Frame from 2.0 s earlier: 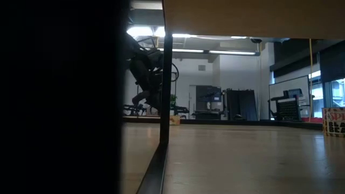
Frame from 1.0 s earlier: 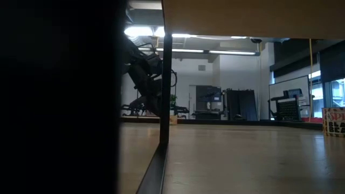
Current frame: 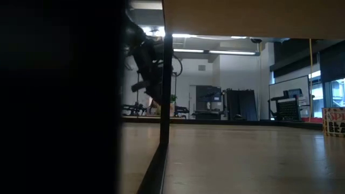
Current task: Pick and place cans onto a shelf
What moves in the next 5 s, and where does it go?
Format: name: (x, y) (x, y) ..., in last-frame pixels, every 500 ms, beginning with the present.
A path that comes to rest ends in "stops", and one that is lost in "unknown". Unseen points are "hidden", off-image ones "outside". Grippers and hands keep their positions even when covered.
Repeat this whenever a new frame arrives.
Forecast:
wooden shelf with black frame: (110, 81) (147, 84) (145, 84) (139, 84) (134, 84) stops

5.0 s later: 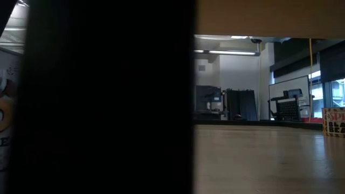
wooden shelf with black frame: (131, 84) (130, 84) (125, 84) (126, 84) (120, 84) (123, 84) (122, 84) (122, 84) (121, 84) (124, 84) (130, 84)

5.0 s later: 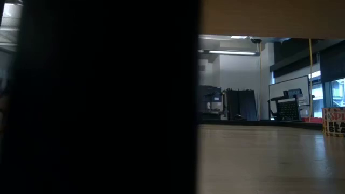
wooden shelf with black frame: (130, 84) (128, 84) (125, 84) stops

